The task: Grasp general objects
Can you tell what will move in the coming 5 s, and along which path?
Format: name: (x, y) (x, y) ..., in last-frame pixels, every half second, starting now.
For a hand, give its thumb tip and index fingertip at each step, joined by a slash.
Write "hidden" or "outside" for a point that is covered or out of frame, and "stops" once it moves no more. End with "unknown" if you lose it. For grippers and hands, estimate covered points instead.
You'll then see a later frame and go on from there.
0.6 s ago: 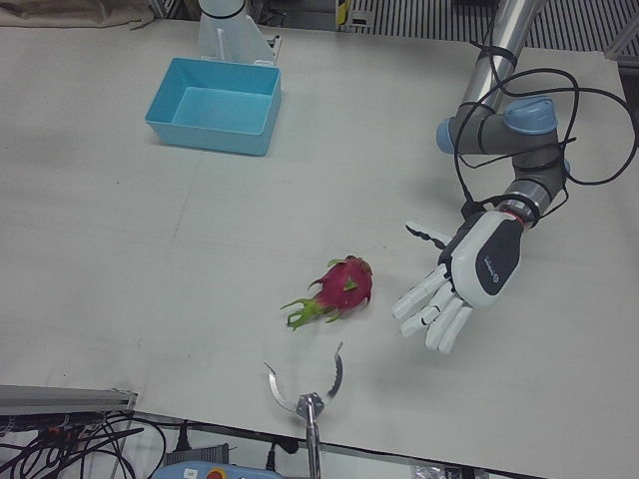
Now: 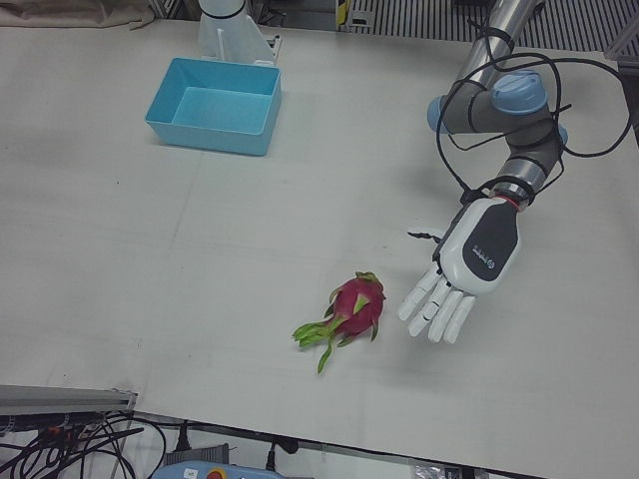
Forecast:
dragon fruit: (349, 311) (348, 303) (344, 298) (339, 297) (341, 295) (343, 294) (345, 294) (333, 283) (307, 263) (281, 243) (243, 195)
white five-fingered robot hand: (408, 234)/(400, 317) (391, 237)/(374, 319) (370, 240)/(347, 319) (348, 242)/(323, 317) (347, 240)/(323, 324) (350, 245)/(325, 327) (357, 256)/(327, 329) (348, 252)/(315, 319) (324, 233)/(291, 296) (299, 214)/(267, 274) (267, 173)/(224, 222)

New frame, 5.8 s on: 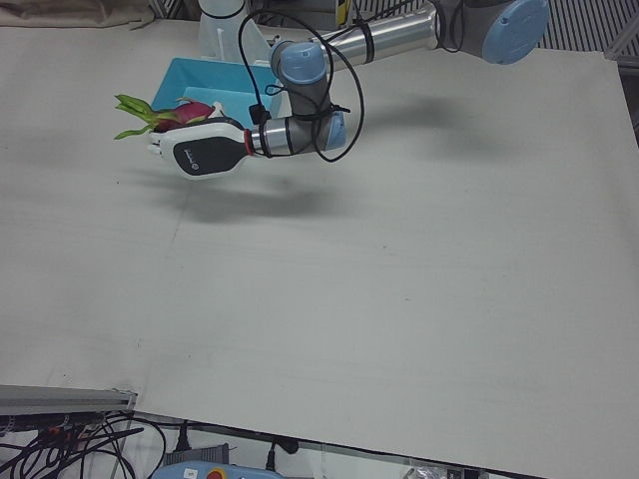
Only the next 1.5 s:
dragon fruit: (183, 117) (178, 91) (183, 75) (185, 55)
white five-fingered robot hand: (215, 105)/(153, 135) (210, 82)/(149, 106) (217, 68)/(156, 88) (219, 43)/(160, 70)

